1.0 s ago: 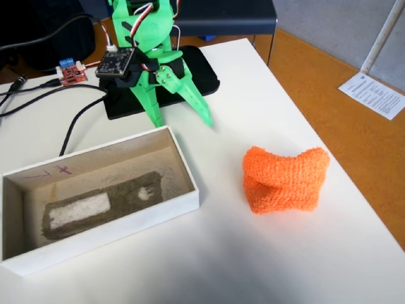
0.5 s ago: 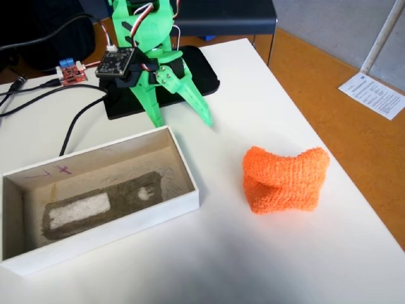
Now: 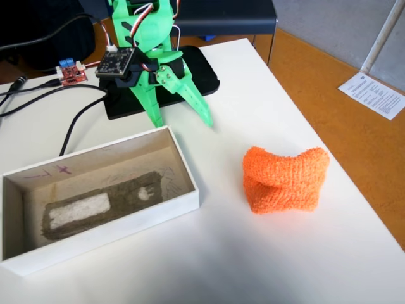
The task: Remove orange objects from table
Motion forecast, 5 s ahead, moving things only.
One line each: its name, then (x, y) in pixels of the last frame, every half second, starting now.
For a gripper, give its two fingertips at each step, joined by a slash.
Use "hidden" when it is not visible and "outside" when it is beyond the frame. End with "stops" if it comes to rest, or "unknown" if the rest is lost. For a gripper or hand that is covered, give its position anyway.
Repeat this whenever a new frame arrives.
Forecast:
fuzzy orange sock: (285, 180) (285, 180) (285, 180) (285, 180) (285, 180) (285, 180) (285, 180) (285, 180) (285, 179) (291, 180) (306, 186)
green gripper: (159, 127)/(211, 125) (159, 127)/(211, 125) (159, 127)/(211, 125) (159, 127)/(211, 125) (159, 127)/(211, 125) (166, 126)/(217, 122) (169, 125)/(219, 109) (232, 138)/(291, 98) (275, 190)/(348, 138) (267, 185)/(337, 138) (276, 186)/(308, 161)

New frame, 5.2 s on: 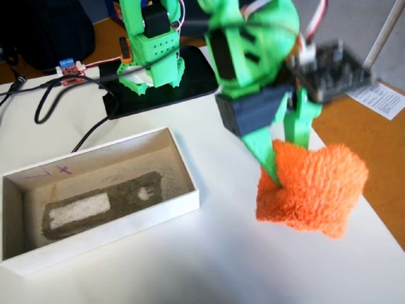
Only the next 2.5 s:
fuzzy orange sock: (311, 188) (143, 123) (40, 110) (126, 106) (280, 90) (402, 76)
green gripper: (280, 186)/(296, 170) (122, 114)/(144, 104) (33, 98)/(51, 95) (121, 100)/(135, 93) (279, 92)/(285, 78) (404, 85)/(404, 67)

